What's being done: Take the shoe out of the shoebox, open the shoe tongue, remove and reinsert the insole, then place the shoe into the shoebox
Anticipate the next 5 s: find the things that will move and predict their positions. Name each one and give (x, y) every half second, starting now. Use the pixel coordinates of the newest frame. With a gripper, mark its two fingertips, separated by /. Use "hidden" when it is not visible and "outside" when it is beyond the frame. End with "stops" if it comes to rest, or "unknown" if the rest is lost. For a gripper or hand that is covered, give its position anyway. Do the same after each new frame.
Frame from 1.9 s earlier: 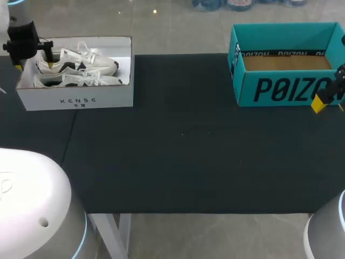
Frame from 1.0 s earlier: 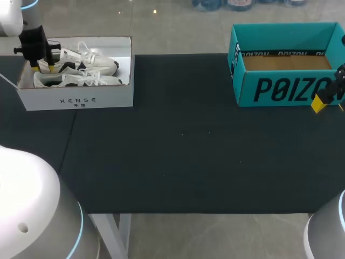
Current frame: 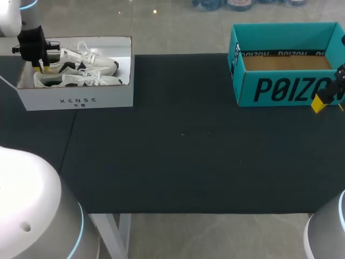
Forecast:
robot's left gripper: (45, 72)/(42, 72) (53, 68)/(32, 69) (50, 58)/(24, 60) (43, 51)/(15, 54) (43, 55)/(14, 57) (39, 62)/(11, 64) (42, 71)/(16, 73) (47, 76)/(22, 79) (51, 76)/(26, 79) (49, 78)/(30, 80) (44, 80)/(34, 81)

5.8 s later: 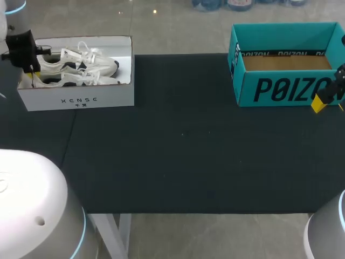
white sneaker with black logo: (75, 84) (73, 69) (73, 51) (103, 55) (149, 79) (188, 107) (206, 125) (211, 136) (211, 140) stops
robot's left gripper: (36, 78)/(34, 78) (28, 60)/(26, 60) (29, 39)/(27, 39) (53, 35)/(51, 35) (104, 62)/(102, 62) (145, 92)/(143, 92) (166, 111)/(164, 112) (171, 123)/(169, 123) (171, 130)/(169, 130) (171, 129)/(169, 130) (179, 121)/(162, 124)

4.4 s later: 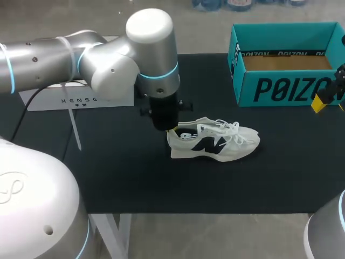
robot's left gripper: (171, 130)/(169, 130) (178, 126)/(165, 127) (172, 108)/(146, 120) (156, 111)/(133, 127) (156, 112)/(133, 130) (139, 116)/(121, 139) (146, 120)/(135, 145) (142, 128)/(135, 152) (148, 130)/(142, 152) (164, 130)/(158, 151) (174, 131)/(169, 151)

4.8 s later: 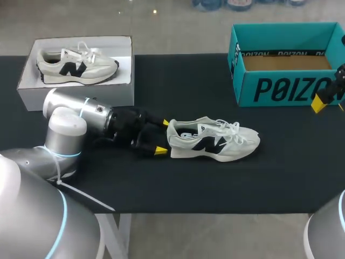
robot's left gripper: (172, 130)/(167, 151) (175, 133)/(170, 154) (171, 135)/(167, 156) (176, 134)/(173, 155) (178, 133)/(176, 153) stops
robot's right gripper: (314, 110)/(339, 109) (314, 110)/(339, 109) (314, 110)/(339, 109) (314, 110)/(339, 109) (314, 110)/(339, 109) (314, 110)/(339, 109) (314, 110)/(339, 109) (299, 108)/(326, 105) (252, 107)/(287, 103) (220, 109)/(253, 103) (215, 109)/(248, 102)

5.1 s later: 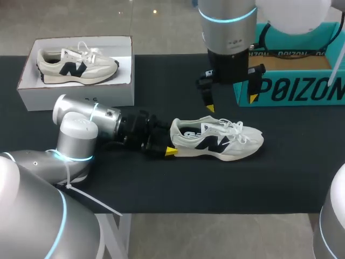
robot's right gripper: (214, 110)/(246, 102) (198, 122)/(227, 114) (191, 126)/(219, 119) (196, 126)/(223, 120) (196, 128)/(222, 121) (197, 132)/(222, 125) (205, 133)/(229, 126) (211, 131)/(236, 125) (216, 130)/(233, 126) (222, 128)/(235, 125) (235, 127)/(237, 127)

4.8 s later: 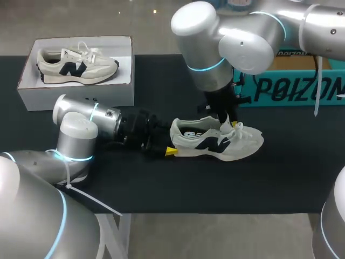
robot's right gripper: (230, 127)/(232, 126) (243, 126)/(245, 126) (242, 121)/(257, 123) (237, 117)/(252, 118) (249, 115)/(251, 115) (228, 111)/(248, 111) (223, 122)/(242, 110) (224, 124)/(236, 107) (211, 121)/(216, 101) (209, 112)/(210, 108) (212, 111)/(212, 111)

